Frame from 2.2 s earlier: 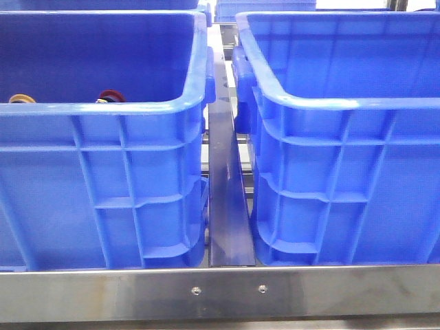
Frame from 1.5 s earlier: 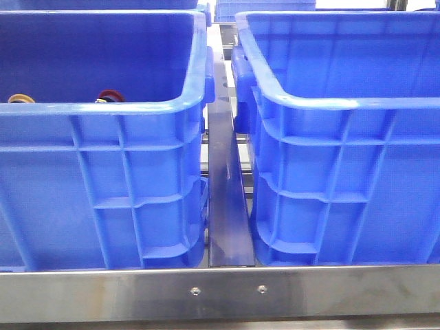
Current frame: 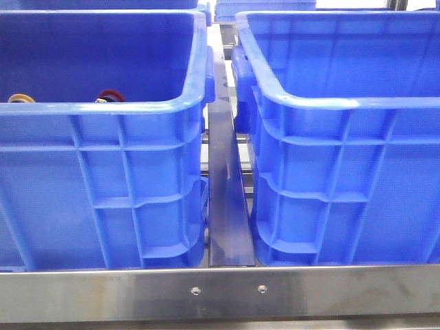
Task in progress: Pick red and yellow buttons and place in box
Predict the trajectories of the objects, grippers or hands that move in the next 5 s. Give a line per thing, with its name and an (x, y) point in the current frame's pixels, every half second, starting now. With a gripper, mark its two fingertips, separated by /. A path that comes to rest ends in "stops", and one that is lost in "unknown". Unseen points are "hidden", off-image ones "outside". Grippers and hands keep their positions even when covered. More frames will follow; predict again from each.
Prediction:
yellow push button: (20, 104) (20, 104) (20, 104) (30, 83) (54, 31) (117, 8) (207, 4) (207, 5) (208, 6) (208, 6) (231, 8)
left gripper: outside outside (0, 115)/(24, 113) (12, 99)/(32, 95) (43, 47)/(66, 38) (107, 24)/(133, 13) (193, 21)/(221, 8) (194, 23)/(222, 9) (195, 24)/(223, 10) (195, 24)/(223, 10) (192, 22)/(226, 10)

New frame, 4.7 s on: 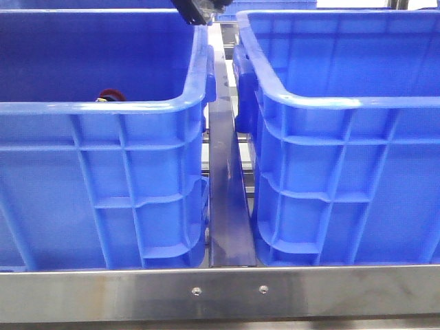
yellow push button: (208, 6) (247, 9) (287, 12) (344, 18) (389, 40) (366, 84) (353, 98) stops
left gripper: (195, 24)/(223, 10) (190, 20)/(229, 10) (186, 16)/(234, 11) (182, 15)/(237, 13) (181, 17)/(236, 15) (181, 18)/(235, 16) (181, 18)/(235, 16) (181, 18)/(235, 16) (172, 16)/(225, 15) (81, 15)/(145, 2) (72, 60)/(135, 51)
right gripper: outside outside outside outside (384, 11)/(414, 13) (356, 61)/(389, 63) (341, 79)/(373, 80) (341, 80)/(377, 80) (349, 50)/(384, 52) outside outside

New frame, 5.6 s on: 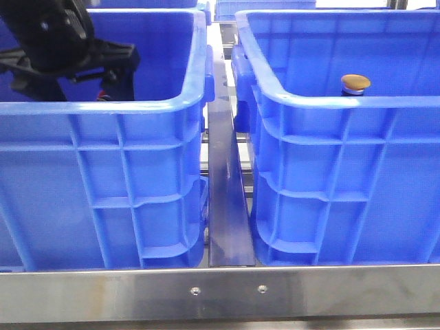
red push button: (108, 102) (107, 99) (112, 76) (154, 2) (222, 3) (236, 3) (250, 3) (291, 5) (418, 25) (432, 78) (424, 95)
left gripper: (60, 113)/(122, 110) (66, 115)/(115, 112) (88, 87)/(114, 84) (141, 15)/(160, 11) (203, 18)/(224, 15) outside outside outside outside outside outside
right gripper: outside outside outside outside outside outside outside outside outside (427, 49)/(439, 52) (411, 79)/(439, 81)

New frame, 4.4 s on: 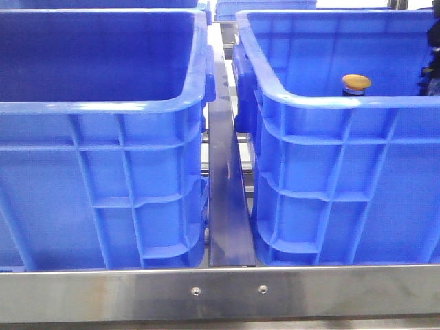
red push button: (434, 74) (426, 91) (423, 95) (425, 98) stops
right gripper: (430, 43)/(439, 46) (414, 73)/(439, 75) (409, 80)/(438, 81) (405, 81)/(439, 83) (409, 69)/(439, 72) outside outside outside outside outside outside

